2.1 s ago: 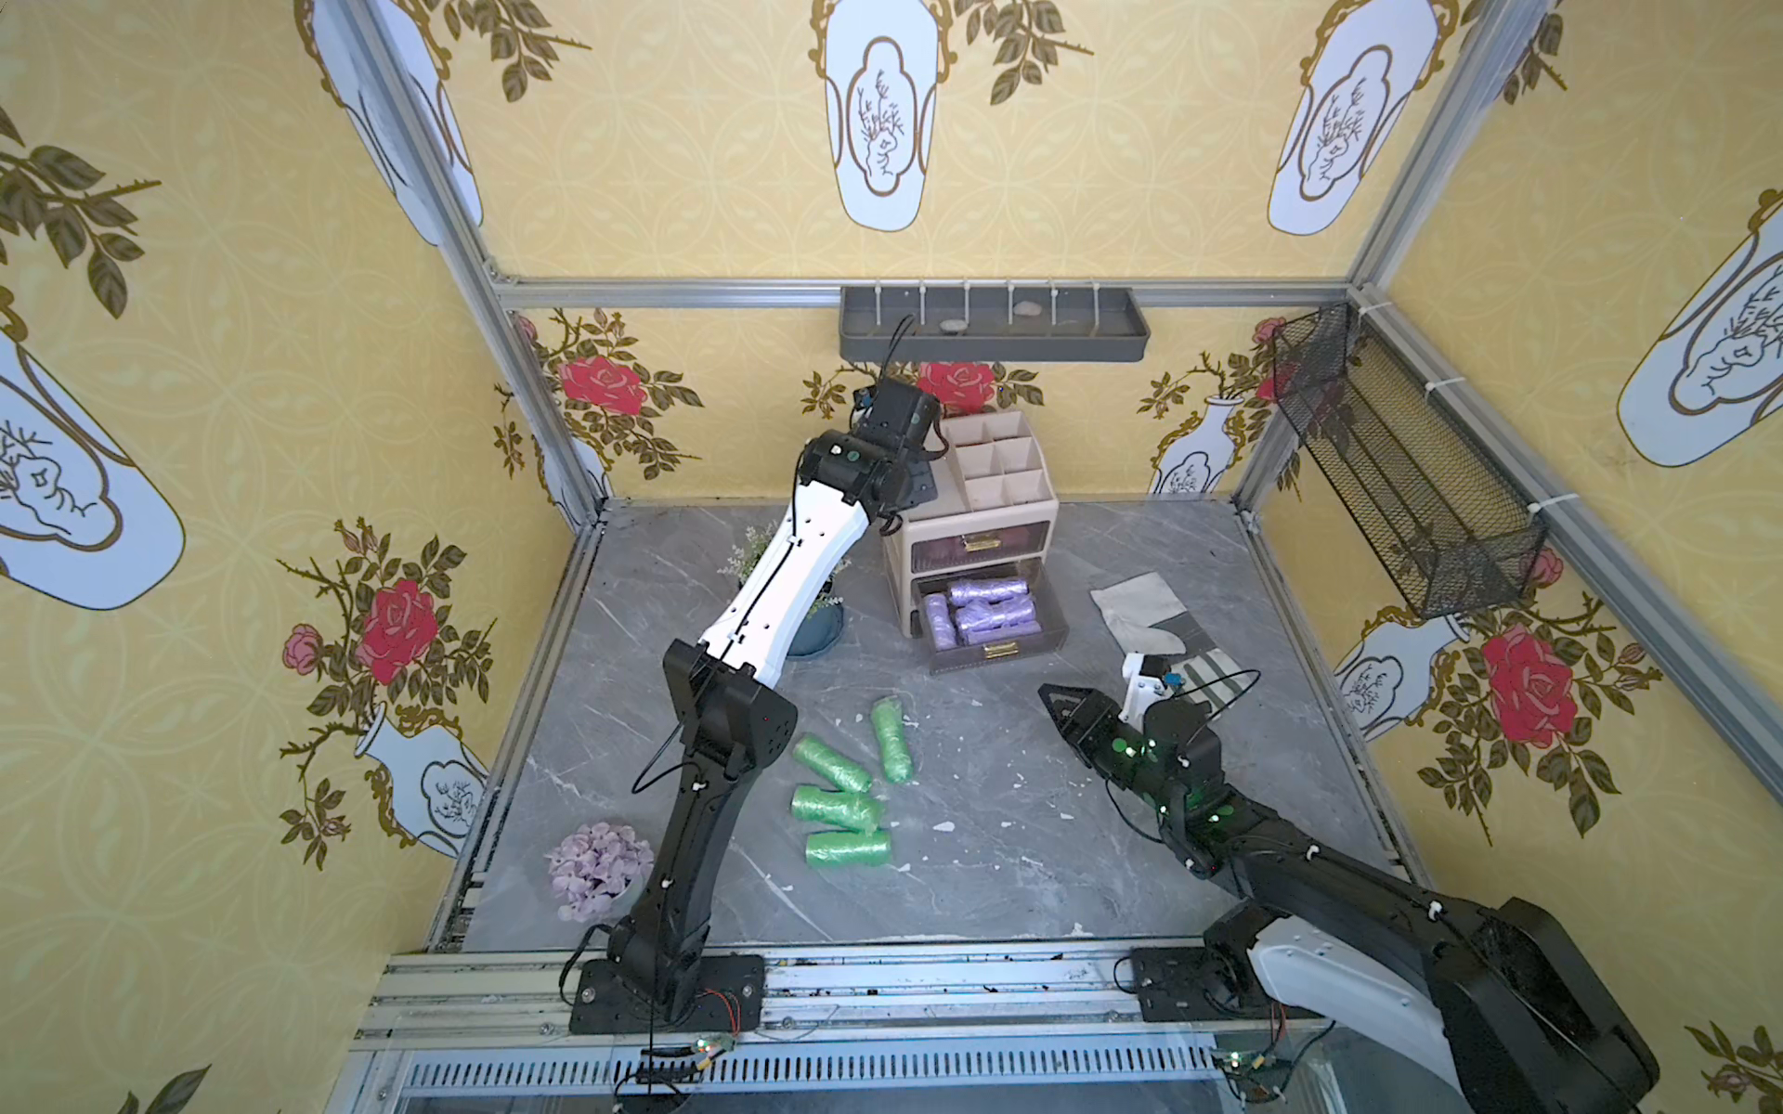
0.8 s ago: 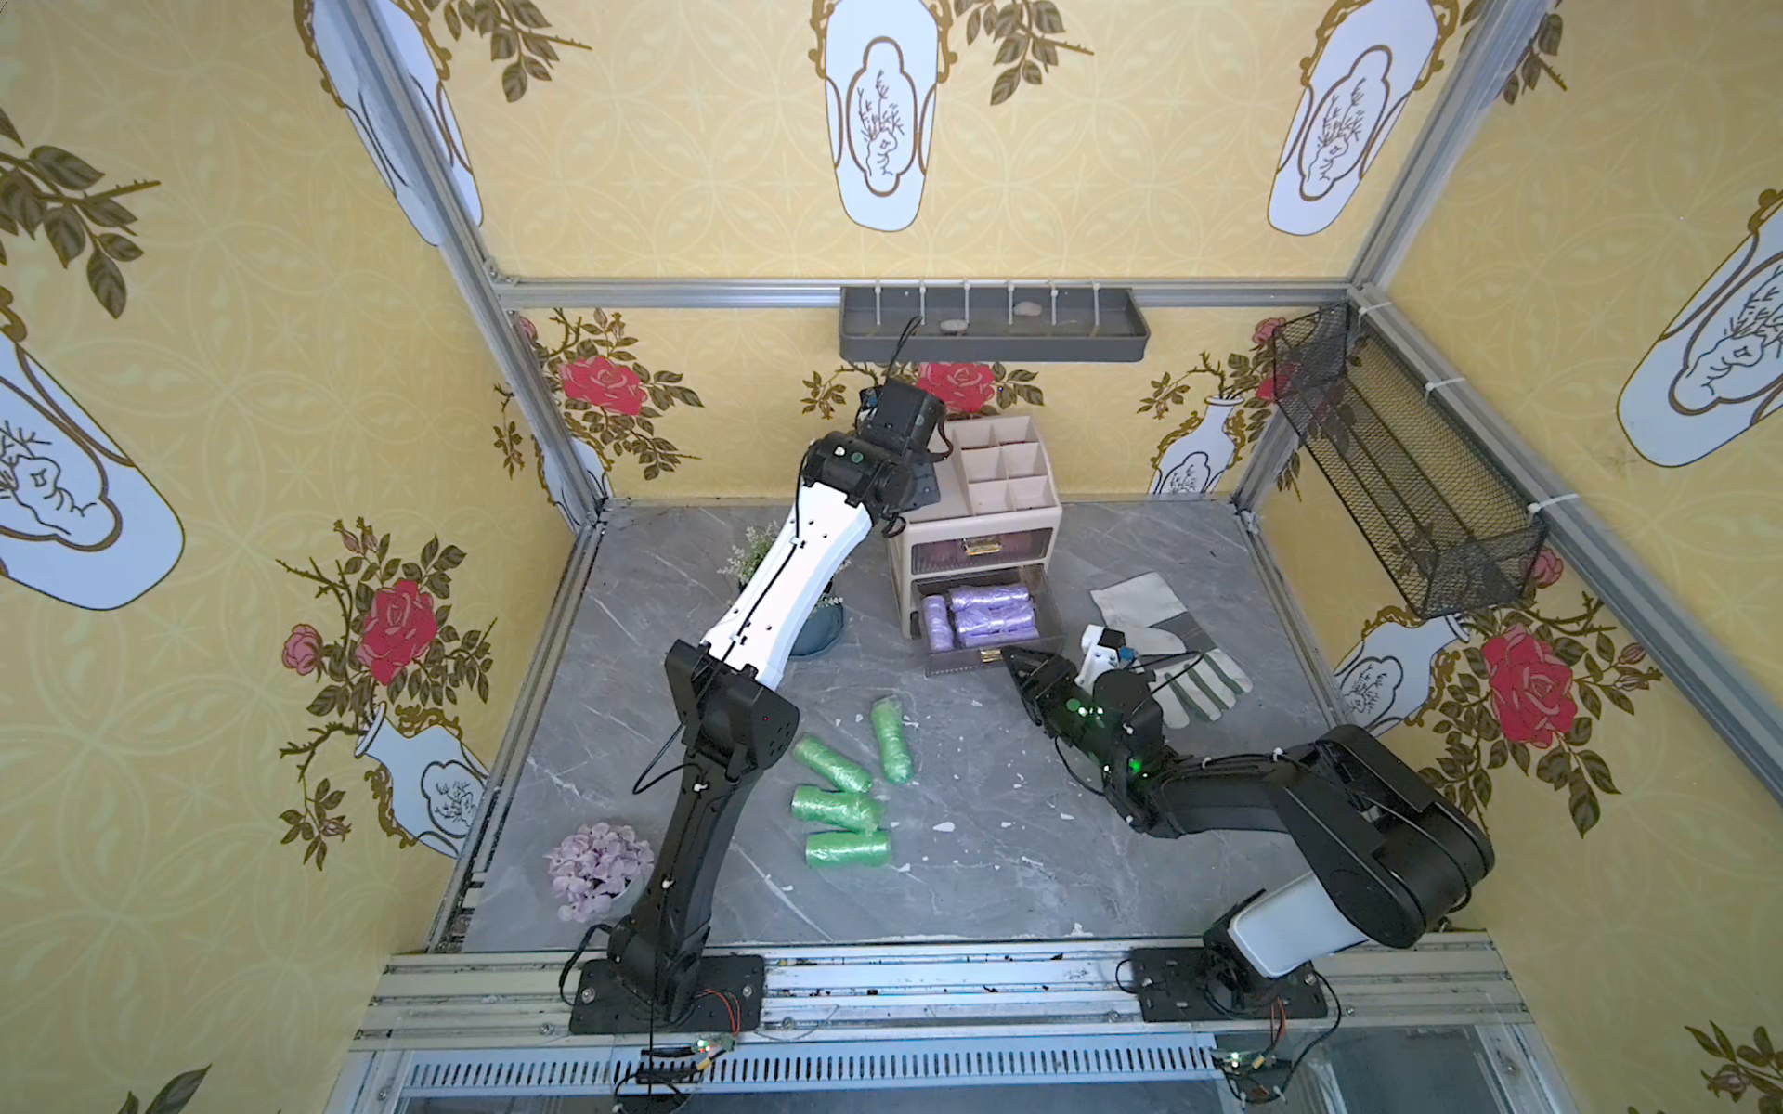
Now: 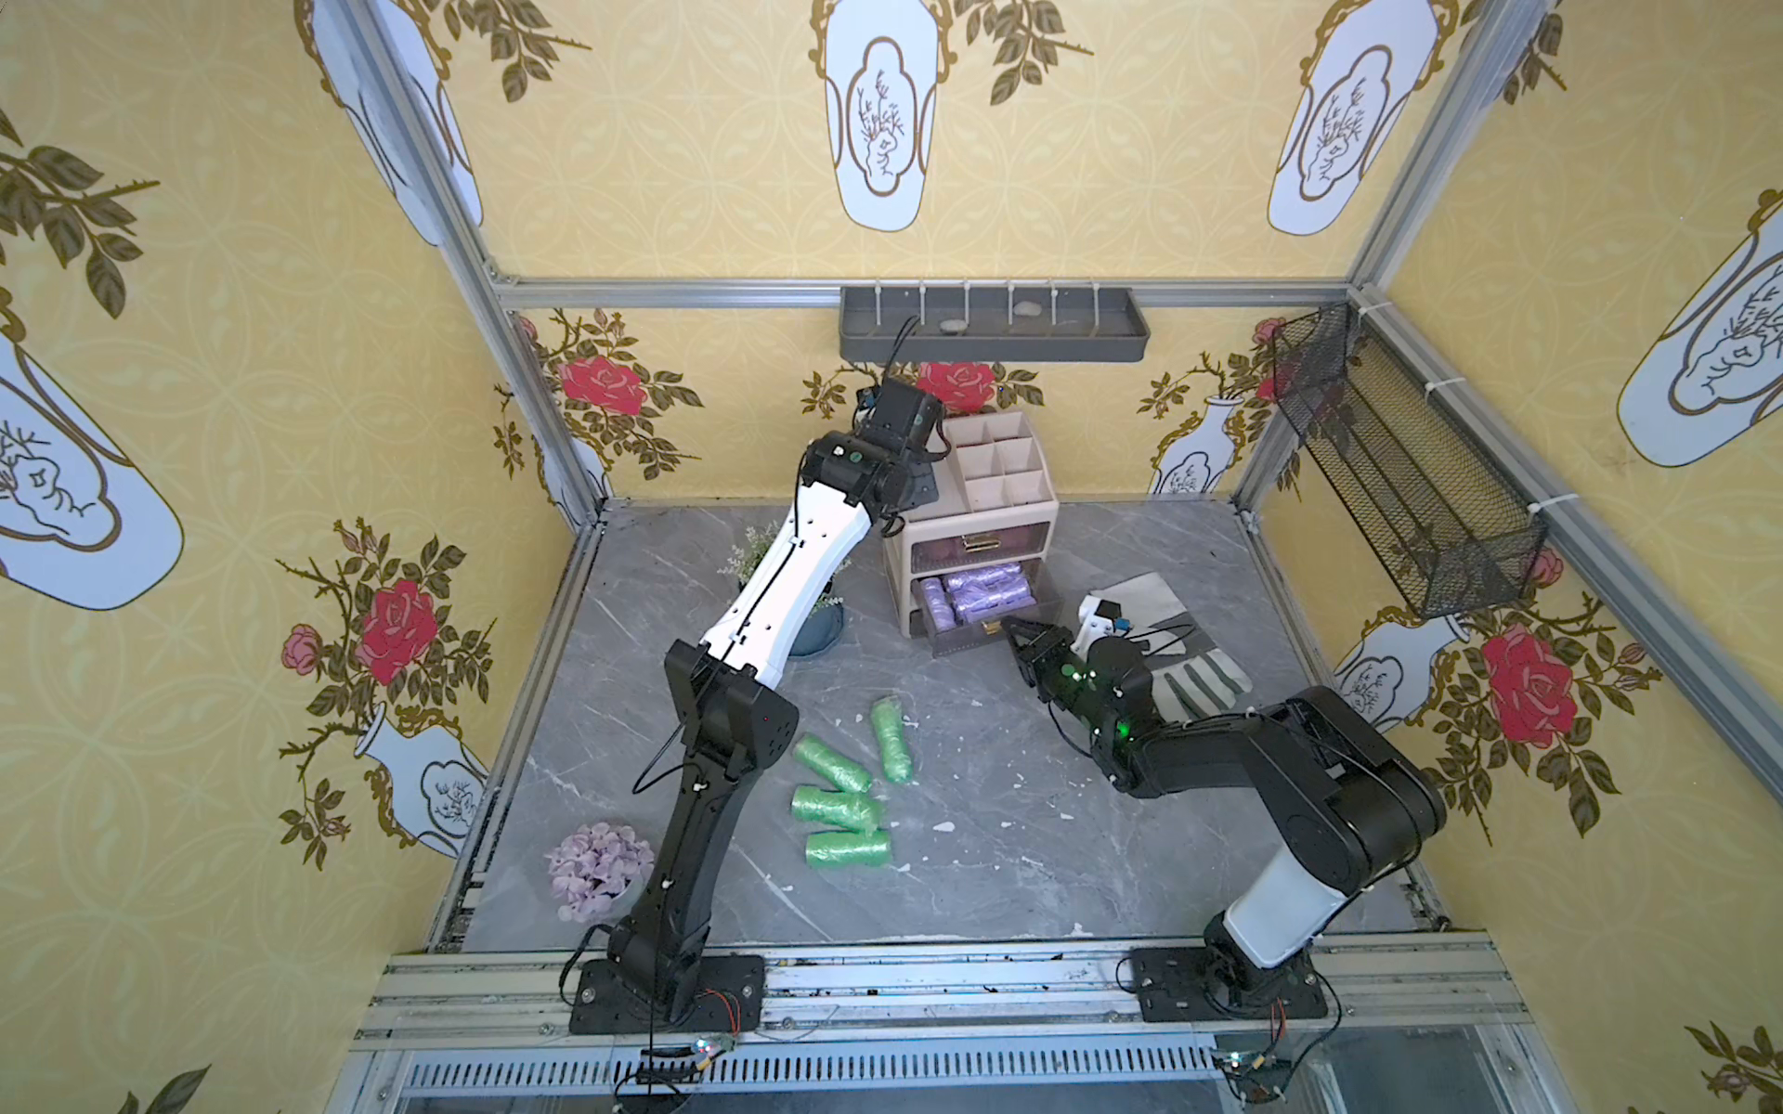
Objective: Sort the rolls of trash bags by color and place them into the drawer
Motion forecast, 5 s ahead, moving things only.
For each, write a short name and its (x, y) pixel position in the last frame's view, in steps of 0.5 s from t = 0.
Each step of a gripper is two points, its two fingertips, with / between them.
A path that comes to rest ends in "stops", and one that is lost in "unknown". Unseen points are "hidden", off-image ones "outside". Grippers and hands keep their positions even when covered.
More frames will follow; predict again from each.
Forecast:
translucent middle drawer: (984, 607) (978, 590) (980, 590) (977, 592) (969, 582) (967, 579) (965, 576) (967, 579) (967, 576) (965, 565) (964, 560)
robot's right gripper: (1007, 619)/(1009, 626) (996, 596)/(999, 603) (989, 594)/(992, 606) (993, 597)/(996, 608) (978, 588)/(981, 595) (977, 588)/(979, 595) (958, 582)/(962, 595) (958, 592)/(959, 598) (933, 601)/(934, 604) (937, 568)/(938, 571) (959, 588)/(961, 591)

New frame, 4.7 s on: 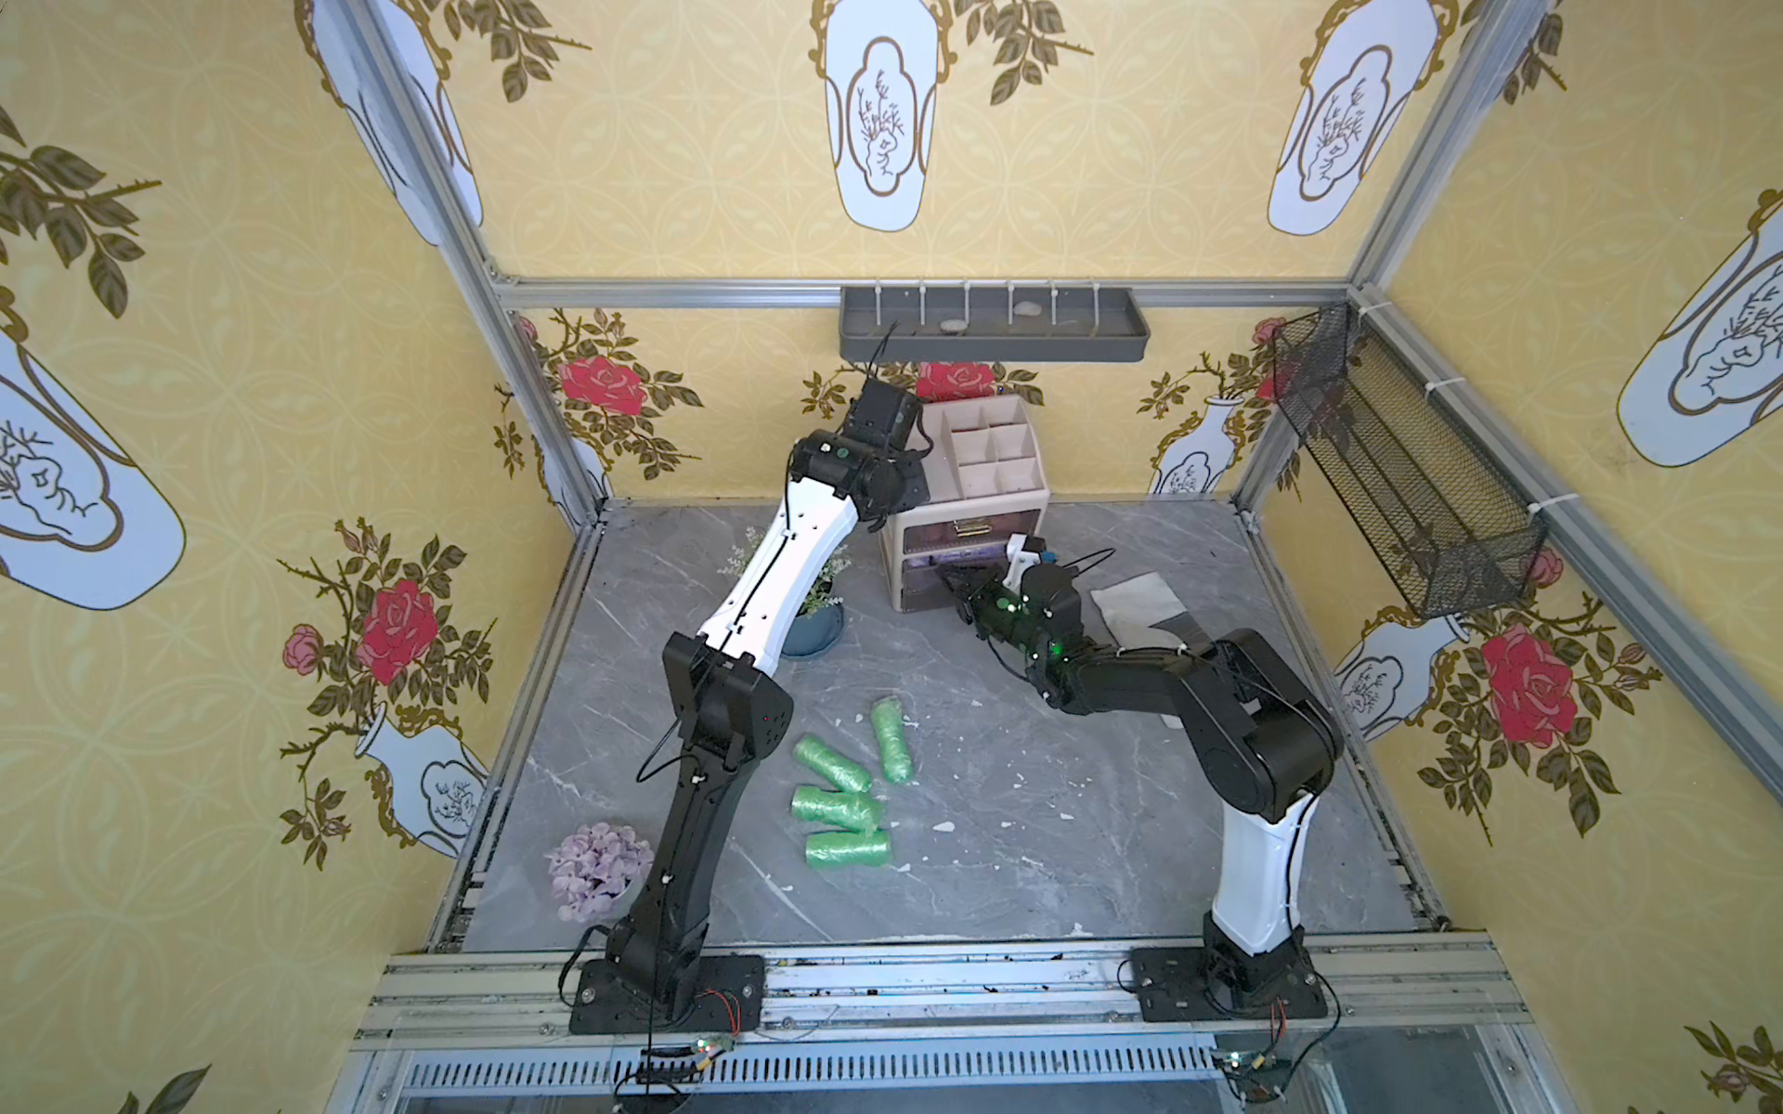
robot's right gripper: (940, 566)/(940, 569) (976, 606)/(977, 609) (981, 580)/(982, 583) (977, 560)/(978, 565) (986, 558)/(989, 568) (1022, 578)/(1031, 596) (982, 631)/(990, 650) (984, 614)/(987, 630) (983, 604)/(984, 617) stops

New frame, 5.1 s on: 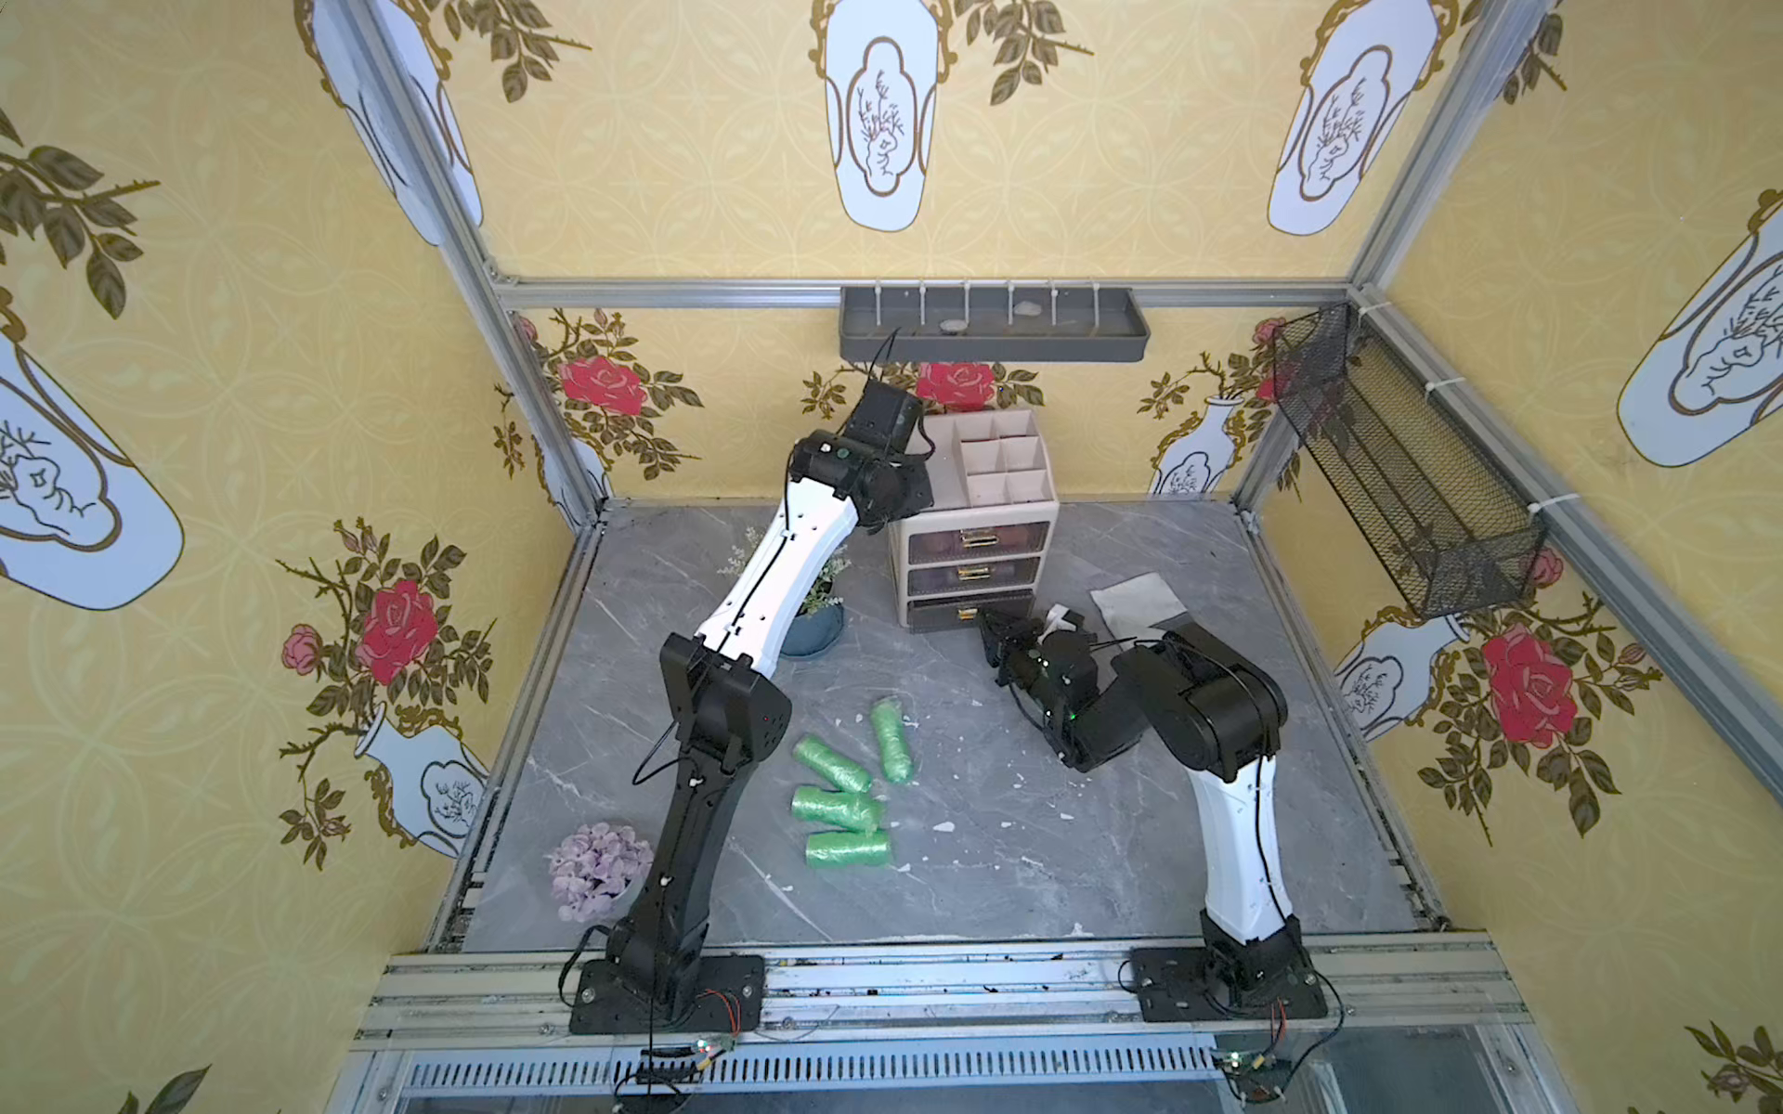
translucent bottom drawer: (969, 599) (973, 613) (977, 627) (981, 641) stops
robot's left gripper: (906, 505)/(914, 503) (907, 504)/(914, 502) (906, 504)/(913, 502) (908, 504)/(915, 502) (904, 513)/(928, 504) (886, 521)/(925, 508) (869, 509)/(916, 495) (776, 564)/(831, 558) (837, 683)/(881, 682) (874, 729)/(915, 726) (877, 746)/(910, 744)
robot's right gripper: (983, 609)/(983, 613) (984, 635)/(983, 640) (990, 660)/(989, 665) (995, 669)/(995, 674) (996, 663)/(995, 678) (1004, 655)/(1002, 675) (1018, 628)/(1019, 659) (1095, 611)/(1111, 652) (1162, 638)/(1180, 682) stops

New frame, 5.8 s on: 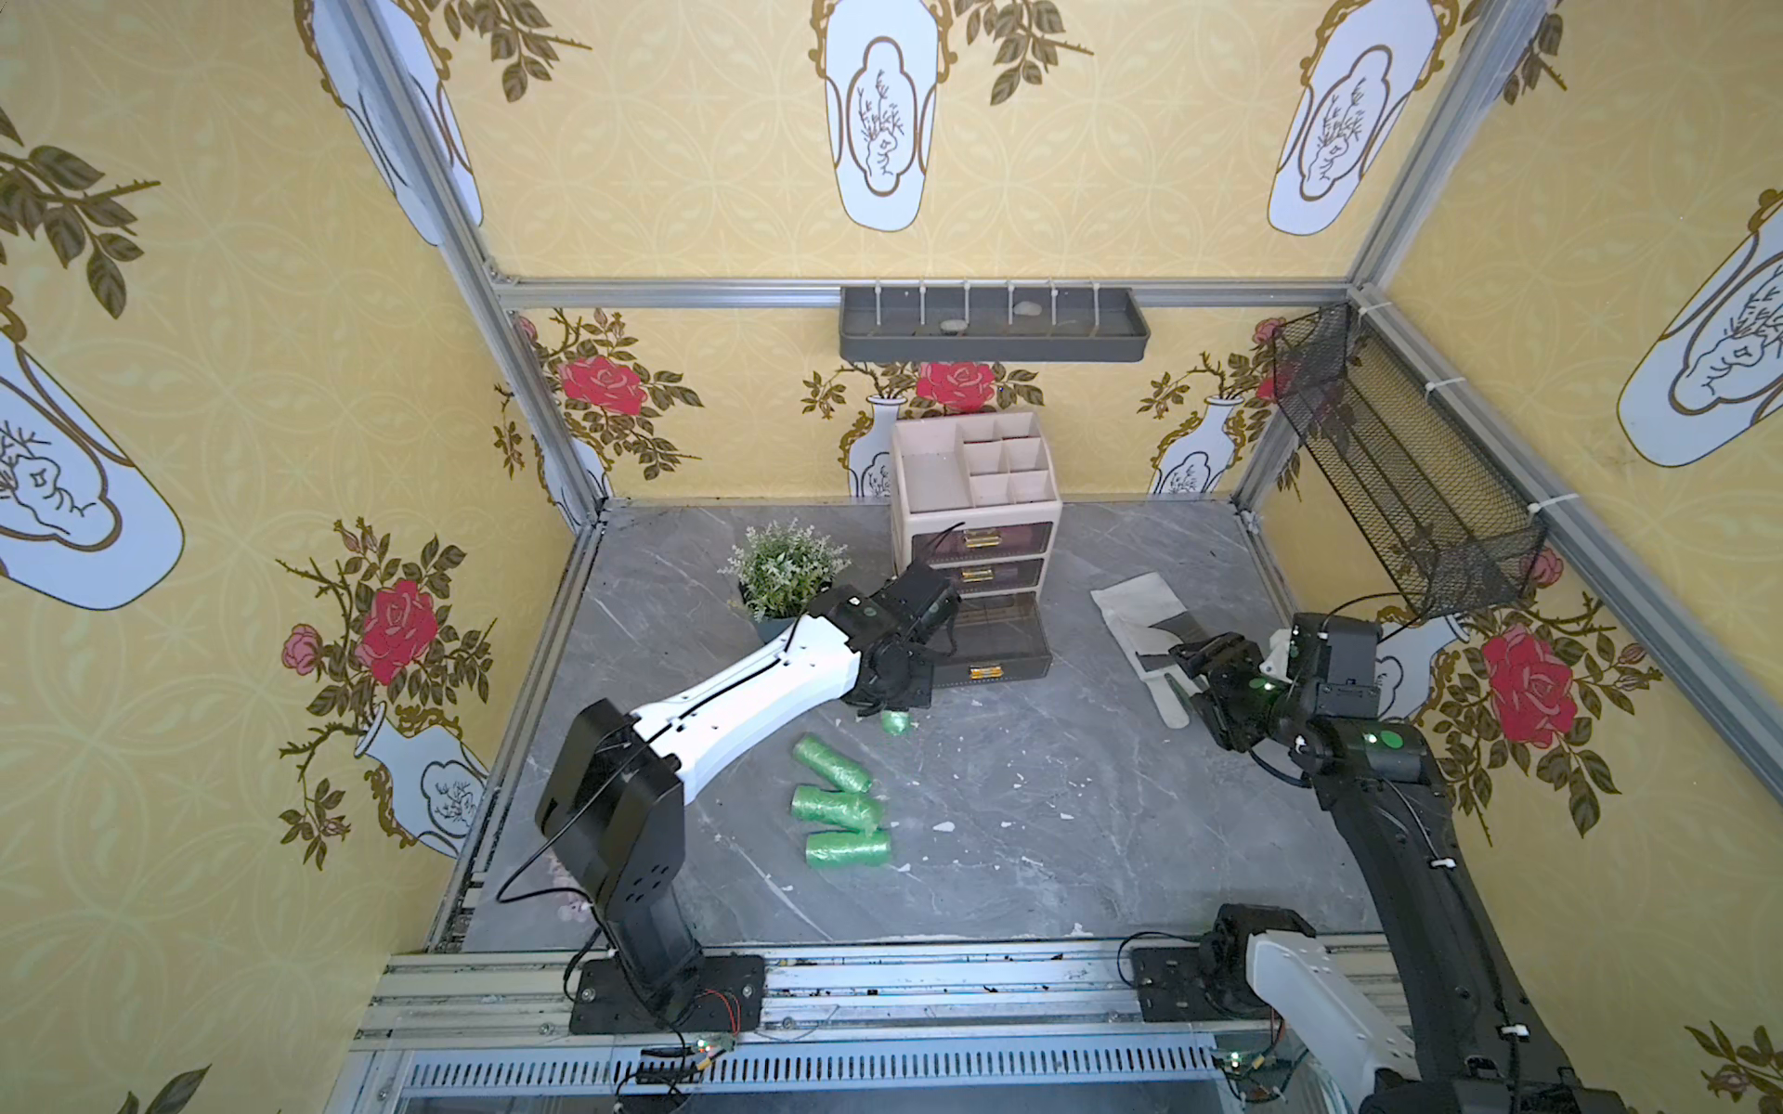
green trash bag roll: (891, 696) (919, 640) (984, 615) hidden hidden hidden hidden hidden hidden hidden (972, 610)
robot's left gripper: (894, 693)/(899, 694) (919, 624)/(926, 627) (981, 620)/(985, 625) (987, 619)/(989, 625) (985, 611)/(986, 617) (983, 604)/(984, 610) (990, 593)/(992, 611) (984, 588)/(986, 610) (986, 582)/(989, 604) (975, 559)/(984, 583) (821, 582)/(861, 599)
robot's right gripper: (1173, 650)/(1191, 694) (1186, 649)/(1203, 693) (1204, 657)/(1220, 702) (1214, 657)/(1228, 702) (1214, 664)/(1228, 709) (1212, 671)/(1225, 717) (1213, 672)/(1226, 718) (1217, 668)/(1230, 713) stops

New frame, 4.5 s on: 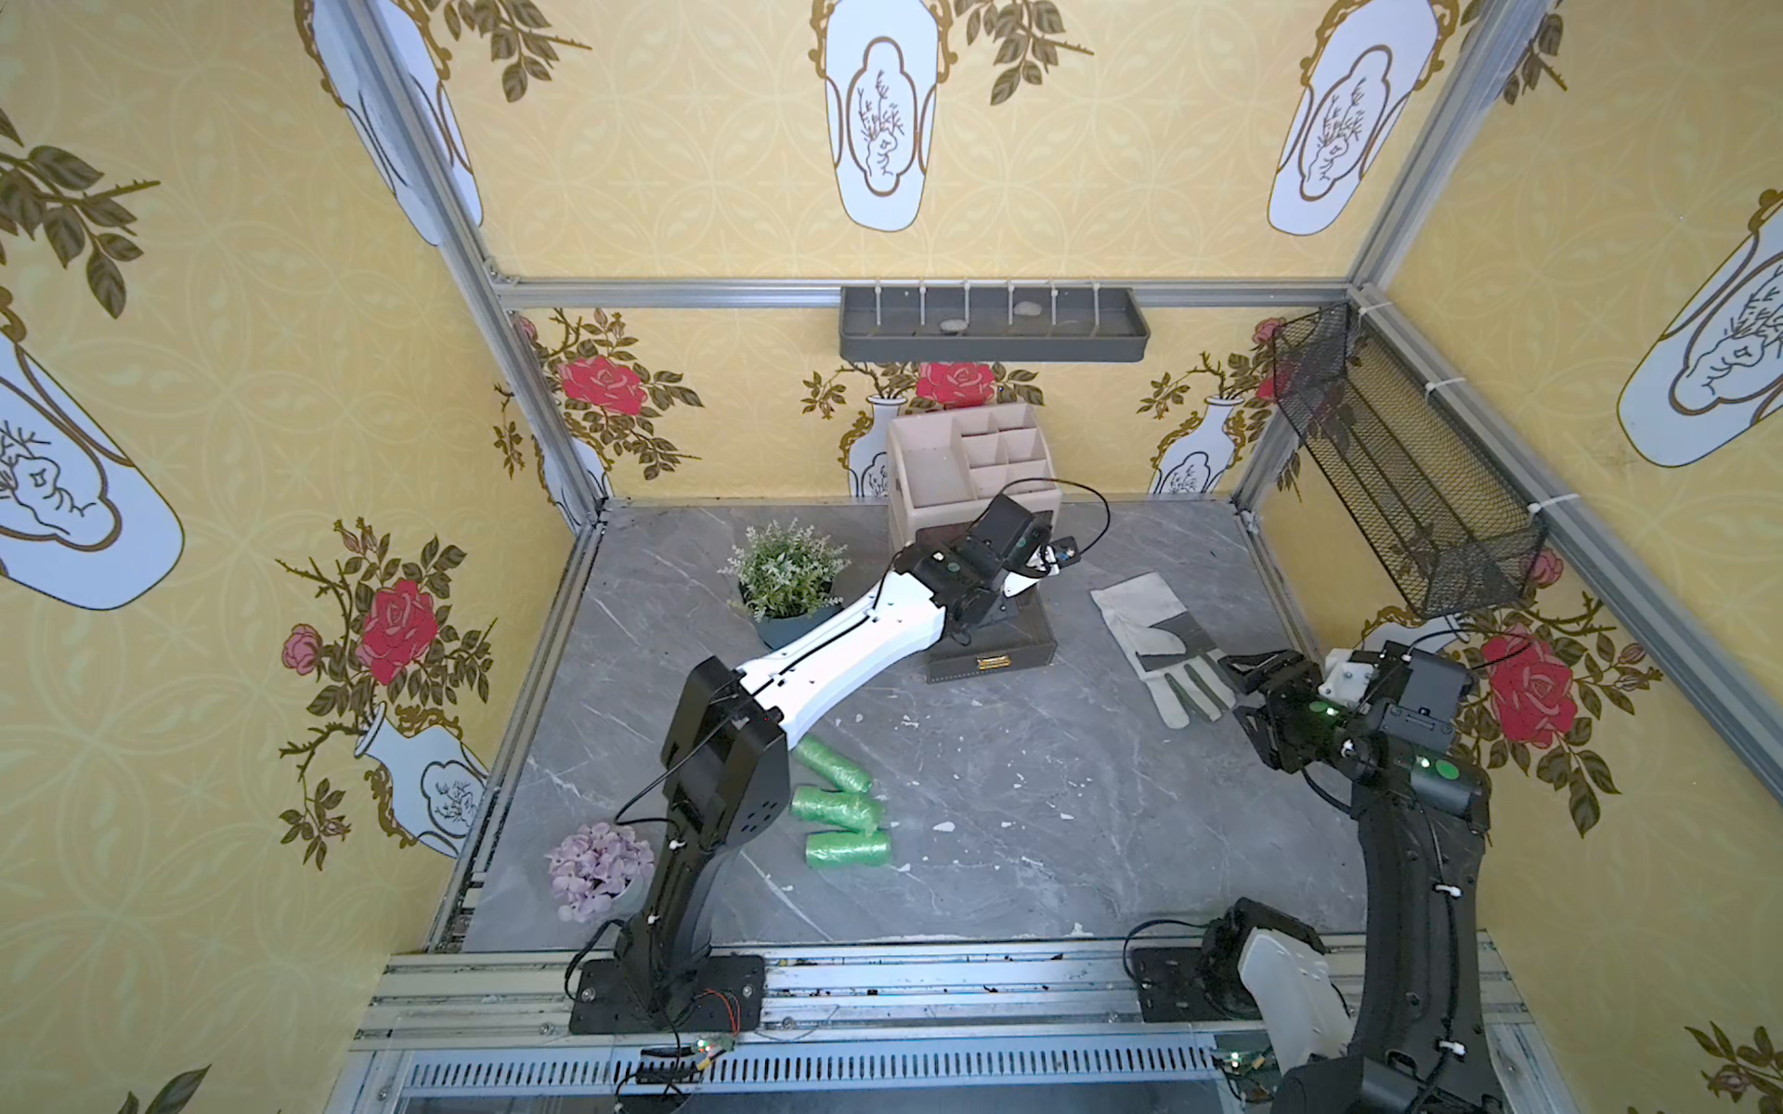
green trash bag roll: (830, 763) (830, 763) (830, 763) (830, 763) (831, 763) (833, 766) (836, 768) (835, 758) (830, 700) (890, 587) hidden
robot's left gripper: (980, 560)/(989, 584) (832, 573)/(871, 593) (815, 722)/(850, 715) (816, 754)/(850, 741) (821, 780)/(857, 759) (816, 782)/(850, 757) (816, 776)/(841, 758) (818, 768)/(834, 758) (821, 694)/(825, 692) (884, 614)/(890, 616) (963, 616)/(964, 623)

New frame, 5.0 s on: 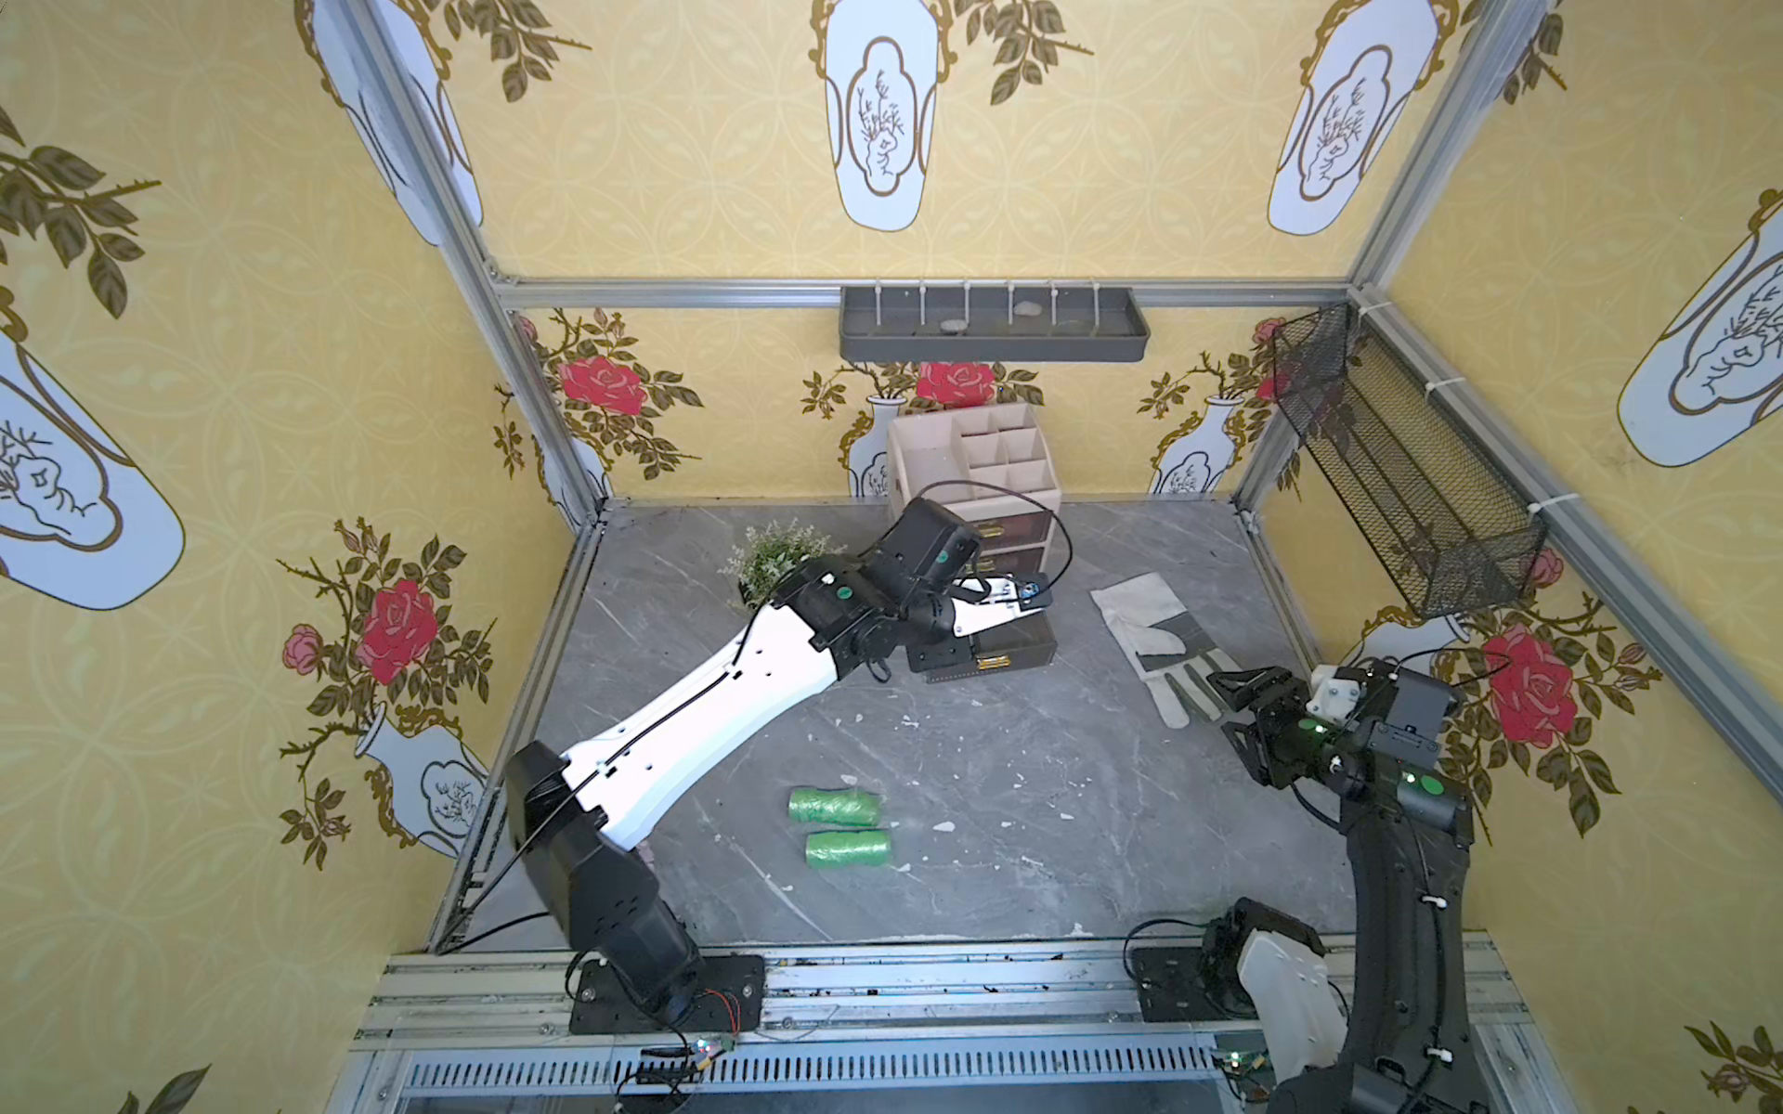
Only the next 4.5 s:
robot's left gripper: (968, 614)/(970, 620) (1010, 600)/(1010, 605) (1003, 605)/(1004, 610) (992, 616)/(993, 621) (986, 605)/(987, 612) (990, 587)/(991, 612) (990, 567)/(994, 600) (990, 553)/(998, 590) (910, 569)/(932, 610) (836, 673)/(861, 702)

